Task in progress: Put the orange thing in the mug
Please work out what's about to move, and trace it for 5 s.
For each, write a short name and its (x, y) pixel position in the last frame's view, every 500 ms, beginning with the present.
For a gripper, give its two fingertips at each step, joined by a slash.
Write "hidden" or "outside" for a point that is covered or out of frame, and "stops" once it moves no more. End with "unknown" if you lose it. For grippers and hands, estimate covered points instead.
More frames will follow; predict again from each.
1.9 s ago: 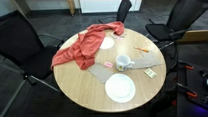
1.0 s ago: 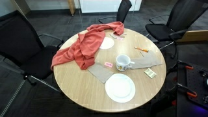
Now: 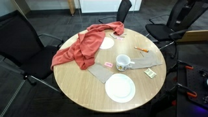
gripper: (181, 19)/(176, 26) (180, 20)/(175, 27) (170, 23)/(165, 29) (160, 31)/(155, 36) (154, 37)/(150, 42) (148, 40)/(144, 46) (144, 42)/(140, 47) (140, 42)/(137, 48) (139, 44)/(136, 49) (136, 46)/(134, 48) (134, 46)/(133, 46)

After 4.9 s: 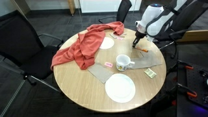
orange marker: (141, 49) (139, 45) (138, 37) (138, 28) (140, 20) (141, 22) (140, 24) (137, 27) (135, 32) stops
gripper: (134, 46)/(134, 47) (133, 42)/(132, 43) (132, 32)/(131, 32) (133, 22)/(132, 22) (135, 12)/(133, 13) (136, 10)/(134, 11) (136, 12)/(134, 12) (134, 15)/(132, 16) (133, 23)/(131, 23) (134, 23)/(132, 23) (136, 21)/(134, 21)

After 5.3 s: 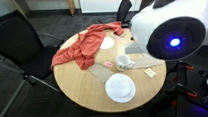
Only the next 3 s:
orange marker: (134, 33) (127, 42) hidden hidden hidden hidden hidden
gripper: (134, 22)/(132, 23) (128, 27)/(126, 27) (126, 35)/(124, 35) (126, 41)/(124, 41) (125, 44)/(124, 44) (129, 45)/(119, 45) (132, 46)/(117, 46)

